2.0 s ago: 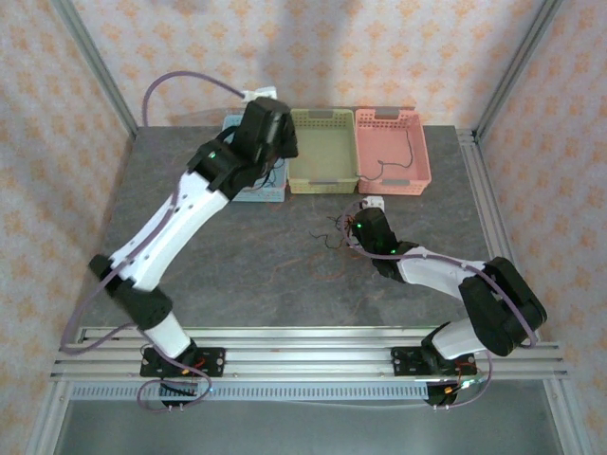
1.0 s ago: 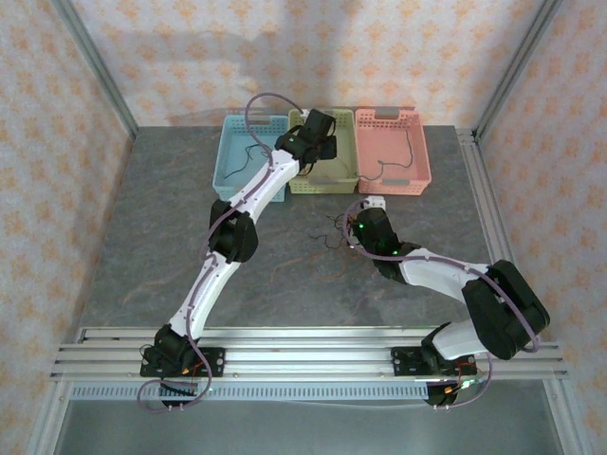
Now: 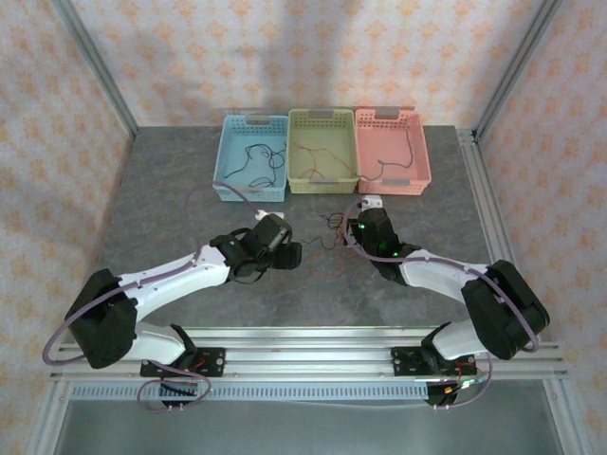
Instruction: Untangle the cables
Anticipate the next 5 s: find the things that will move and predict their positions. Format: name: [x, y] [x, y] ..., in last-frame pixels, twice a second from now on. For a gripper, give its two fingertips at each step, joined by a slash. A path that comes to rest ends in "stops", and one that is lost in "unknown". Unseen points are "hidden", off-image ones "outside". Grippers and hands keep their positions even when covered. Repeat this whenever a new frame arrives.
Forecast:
black cable: [327, 236] [327, 236] [327, 236] [325, 234] [321, 227] [317, 221] [287, 217] [262, 215] [255, 216] [247, 218] [237, 220]
orange cable: [335, 252] [335, 252] [335, 252] [334, 252] [334, 250] [333, 249] [332, 246] [330, 242] [326, 242] [324, 241] [334, 245]
robot's left gripper: [270, 249]/[295, 251] [287, 248]/[311, 250] [295, 247]/[314, 248] [303, 242]/[317, 243] [310, 240]/[310, 240] [280, 207]/[280, 207] [199, 201]/[199, 201] [170, 206]/[170, 206] [154, 201]/[154, 201] [147, 203]/[147, 203] [128, 213]/[128, 213]
robot's right gripper: [352, 221]/[353, 221] [351, 220]/[352, 220] [351, 221]/[352, 220] [351, 221]/[352, 221] [351, 221]/[352, 221] [351, 221]/[352, 221] [354, 219]/[355, 219] [357, 217]/[358, 217] [353, 218]/[363, 218] [358, 220]/[372, 221] [372, 220]/[387, 223]

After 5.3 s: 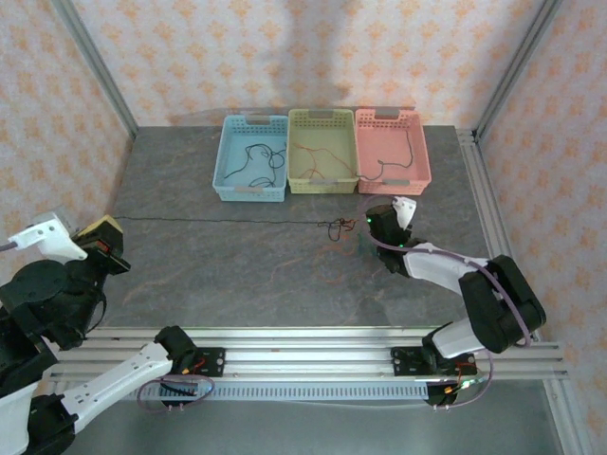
black cable: [231, 222] [234, 233] [236, 244] [246, 256] [249, 260] [249, 260] [254, 259] [260, 257] [268, 256] [274, 256] [275, 256]
black cable: [337, 228] [324, 236] [311, 244] [303, 249] [303, 249] [303, 249] [304, 248] [305, 246] [308, 239] stops
orange cable: [340, 246] [333, 245] [327, 244] [323, 243] [323, 243] [323, 243] [323, 244] [322, 246] stops
green cable: [366, 246] [364, 242] [362, 239] [361, 236] [362, 234] [362, 233] [362, 233] [362, 233] hidden hidden hidden
robot's left gripper: [110, 216]/[110, 216] [68, 227]/[68, 227] [90, 223]/[90, 223] [190, 226]/[190, 226] [198, 234]/[198, 234] [201, 236]/[201, 236] [204, 237]/[204, 237] [217, 248]/[243, 244] [261, 241]/[288, 246] [285, 229]/[306, 248] [297, 230]/[311, 251]
robot's right gripper: [385, 218]/[399, 224] [409, 224]/[419, 232] [405, 222]/[414, 229] [337, 221]/[351, 223] [296, 245]/[311, 239] [291, 244]/[308, 237] [298, 237]/[303, 235] [309, 228]/[309, 228] [317, 221]/[318, 221] [316, 223]/[316, 223] [315, 225]/[315, 225]

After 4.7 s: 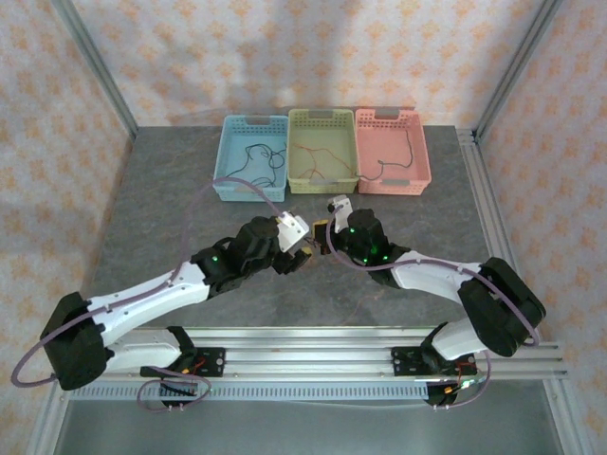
black cable: [310, 241] [310, 240] [309, 240] [305, 234] [301, 232] [321, 226] [321, 226] [321, 226] [318, 225] [305, 219] [292, 214]
orange cable: [321, 248] [320, 248] [318, 248] [316, 245] [313, 243] [336, 241] [336, 241] [336, 241] [336, 240] [337, 238] [337, 235]
robot's left gripper: [288, 226]/[307, 247] [302, 230]/[313, 247] [307, 237]/[307, 237] [292, 233]/[292, 233] [280, 229]/[287, 234] [266, 200]/[293, 214] [317, 216]/[333, 239] [325, 217]/[336, 240] [332, 218]/[335, 225] [305, 210]/[305, 210] [244, 198]/[244, 198]
robot's right gripper: [315, 225]/[315, 225] [314, 225]/[314, 224] [315, 225]/[315, 225] [322, 213]/[322, 213] [323, 211]/[323, 211] [346, 210]/[346, 210] [346, 211]/[346, 211] [346, 211]/[346, 211] [347, 211]/[347, 211] [346, 211]/[346, 211] [352, 206]/[352, 206]

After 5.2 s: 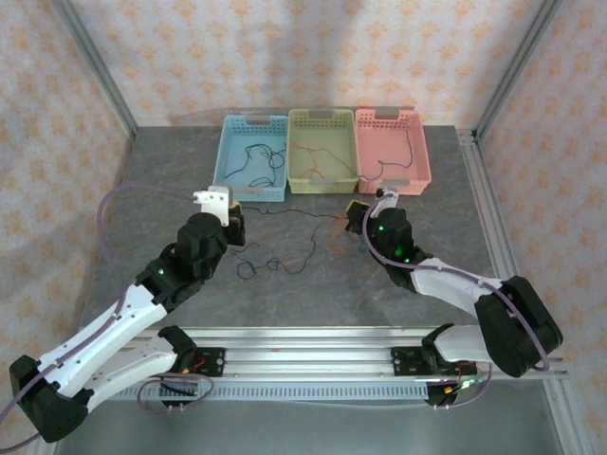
black cable: [287, 212] [282, 217] [277, 220] [275, 215] [274, 204] [274, 203] [271, 196] [265, 191] [259, 184] [258, 158] [255, 147]
orange cable: [338, 234] [325, 243] [314, 251] [309, 253] [301, 244] [305, 243] [320, 231] [345, 215] [353, 218] stops
robot's left gripper: [232, 202]/[232, 202] [224, 201]/[224, 201] [224, 178]/[224, 178] [218, 167]/[218, 167] [219, 160]/[219, 160] [223, 161]/[223, 161] [220, 160]/[220, 160] [198, 164]/[198, 164] [191, 144]/[191, 144] [192, 97]/[192, 97] [215, 120]/[221, 118]
robot's right gripper: [354, 202]/[354, 202] [354, 202]/[369, 206] [345, 213]/[361, 217] [323, 219]/[341, 216] [320, 227]/[340, 217] [300, 240]/[320, 228] [310, 228]/[310, 228] [361, 212]/[361, 212] [356, 215]/[356, 215] stops

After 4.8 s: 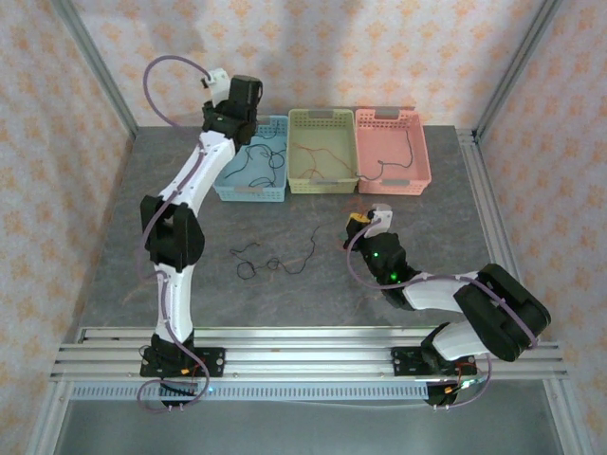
black cable: [277, 259] [277, 259] [277, 259] [277, 259] [277, 259] [277, 259] [278, 258] [272, 254] [243, 230] [234, 160] [250, 144]
black cable: [258, 142] [249, 155] [243, 158] stops
robot's left gripper: [208, 104]/[208, 104] [219, 139]/[235, 134] [214, 176]/[236, 169] [248, 240]/[270, 240] [251, 259]/[274, 262] [258, 258]/[272, 261] [261, 254]/[262, 254] [257, 249]/[257, 249] [223, 185]/[223, 185] [217, 108]/[217, 108] [229, 71]/[229, 71]
robot's right gripper: [353, 215]/[353, 215] [350, 216]/[350, 216] [343, 216]/[343, 216] stops

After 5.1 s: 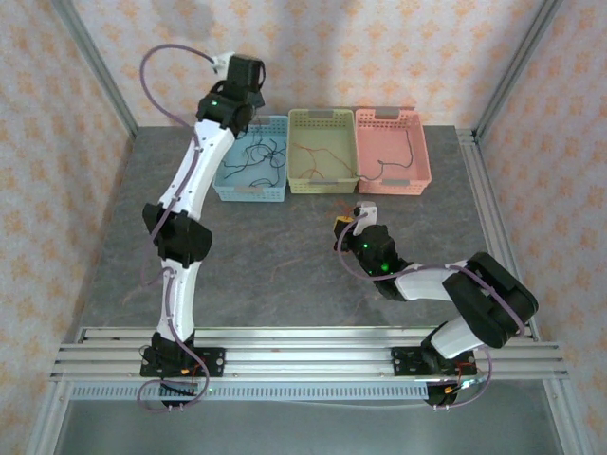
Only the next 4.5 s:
black cable: [254, 144] [255, 149] [256, 154] stops
orange cable: [344, 218] [344, 219] [343, 220] [335, 222] [323, 225] [317, 228] [301, 225] [275, 217] [260, 222] [254, 222]
green cable: hidden hidden hidden hidden hidden hidden hidden hidden [335, 241] [318, 242]
robot's left gripper: [235, 92]/[235, 92] [227, 130]/[248, 124] [262, 195]/[278, 194] [271, 235]/[289, 236] [292, 231]/[308, 236] [287, 232]/[305, 240] [298, 235]/[298, 235] [234, 211]/[234, 211] [200, 216]/[200, 216] [201, 217]/[201, 217]
robot's right gripper: [339, 219]/[339, 219] [339, 219]/[339, 219] [339, 219]/[339, 219] [329, 223]/[330, 223] [318, 228]/[318, 228] [315, 232]/[315, 232] [313, 235]/[313, 235] [323, 225]/[341, 217] [349, 215]/[363, 214] [331, 219]/[351, 218]

